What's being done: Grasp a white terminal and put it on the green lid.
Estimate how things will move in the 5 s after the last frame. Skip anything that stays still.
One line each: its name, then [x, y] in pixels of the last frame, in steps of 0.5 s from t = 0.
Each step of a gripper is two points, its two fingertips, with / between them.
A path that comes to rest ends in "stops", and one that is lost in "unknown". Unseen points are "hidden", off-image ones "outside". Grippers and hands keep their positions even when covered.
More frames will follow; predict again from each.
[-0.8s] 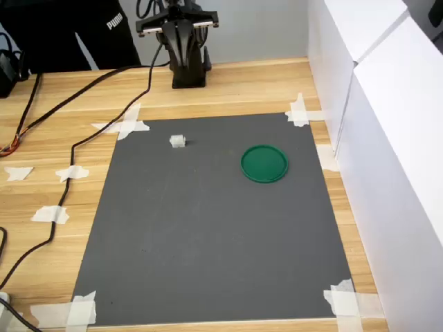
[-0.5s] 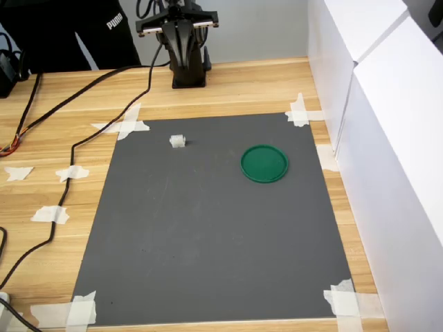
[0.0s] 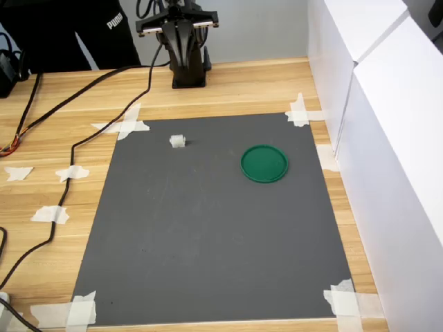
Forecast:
white terminal: [178, 141] [178, 141] [178, 141] [178, 141] [178, 141] [178, 141] [178, 141] [178, 141] [177, 141] [178, 138] [191, 125]
gripper: [185, 69]/[185, 69] [188, 87]/[188, 87] [183, 83]/[183, 83] [175, 91]/[162, 95] [193, 92]/[153, 106] [187, 93]/[146, 107] [189, 111]/[153, 124] [192, 125]/[158, 139] [192, 133]/[161, 146] [184, 137]/[171, 143] [196, 118]/[180, 126]

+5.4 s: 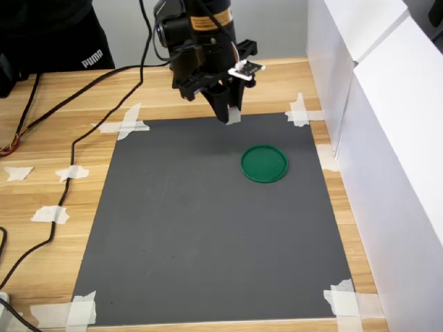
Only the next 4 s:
white terminal: [232, 115] [255, 133] [250, 143] [245, 152] [242, 157] stops
gripper: [237, 110]/[225, 120] [257, 128]/[248, 138] [259, 144]/[250, 155] [263, 137]/[246, 159] [264, 103]/[245, 121] [236, 78]/[234, 79] [152, 52]/[152, 52] [166, 63]/[166, 63] [177, 81]/[177, 81]

